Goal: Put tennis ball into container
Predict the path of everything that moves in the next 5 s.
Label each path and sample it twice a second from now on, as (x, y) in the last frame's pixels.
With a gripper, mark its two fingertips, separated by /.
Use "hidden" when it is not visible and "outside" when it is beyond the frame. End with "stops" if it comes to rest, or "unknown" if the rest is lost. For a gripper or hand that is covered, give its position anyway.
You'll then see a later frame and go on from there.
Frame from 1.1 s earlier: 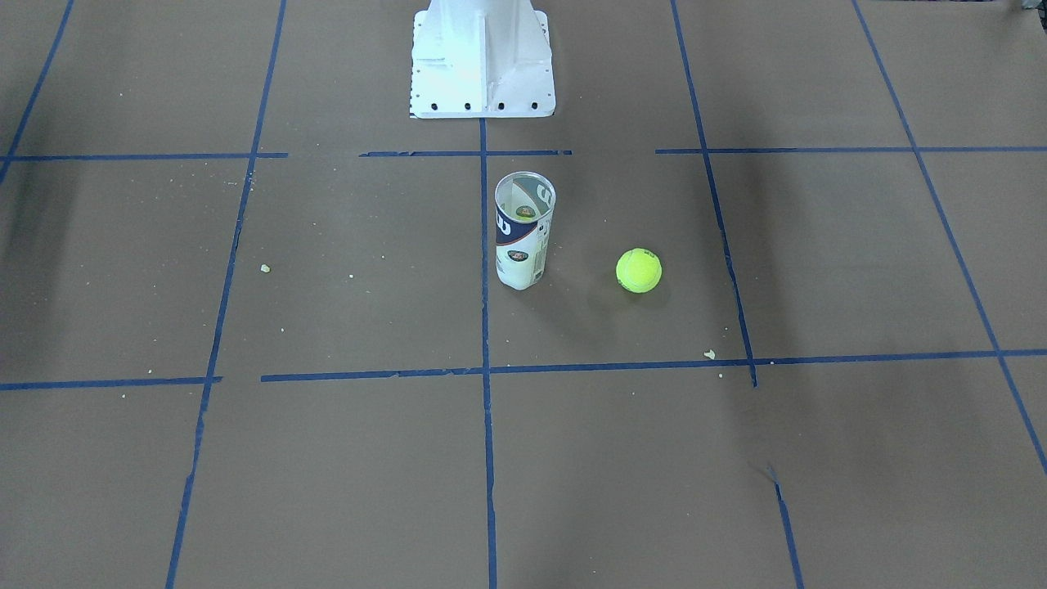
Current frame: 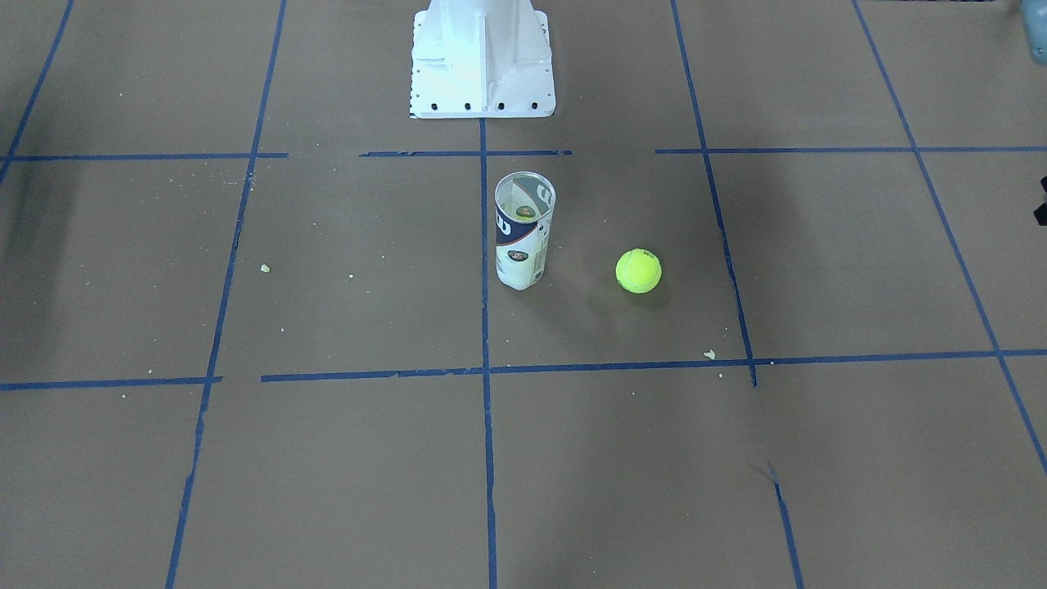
yellow tennis ball: (638, 270) (636, 272) (635, 273) (635, 273) (635, 273) (635, 273) (634, 272) (634, 269) (633, 265) (611, 238) (586, 209)
black robot gripper: outside outside (706, 236)/(775, 235) (649, 251)/(710, 252) (632, 259)/(689, 261) (619, 266)/(672, 270) (612, 269)/(661, 274) (612, 266)/(659, 270) (612, 264)/(656, 267) (588, 236)/(635, 239) (561, 206)/(611, 209)

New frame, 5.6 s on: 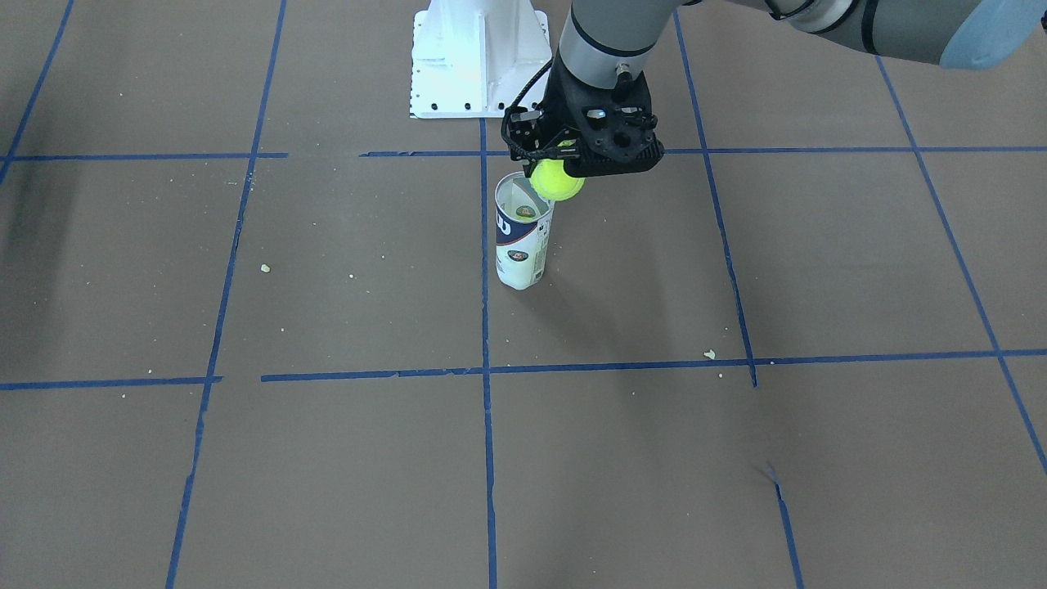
yellow tennis ball: (558, 175) (545, 180) (532, 184) (525, 193) (525, 207) stops
black robot gripper: (530, 170)/(584, 173) (516, 175)/(572, 179) (501, 179)/(559, 184) (553, 186)/(618, 191) (673, 196)/(751, 201) outside outside outside outside outside outside

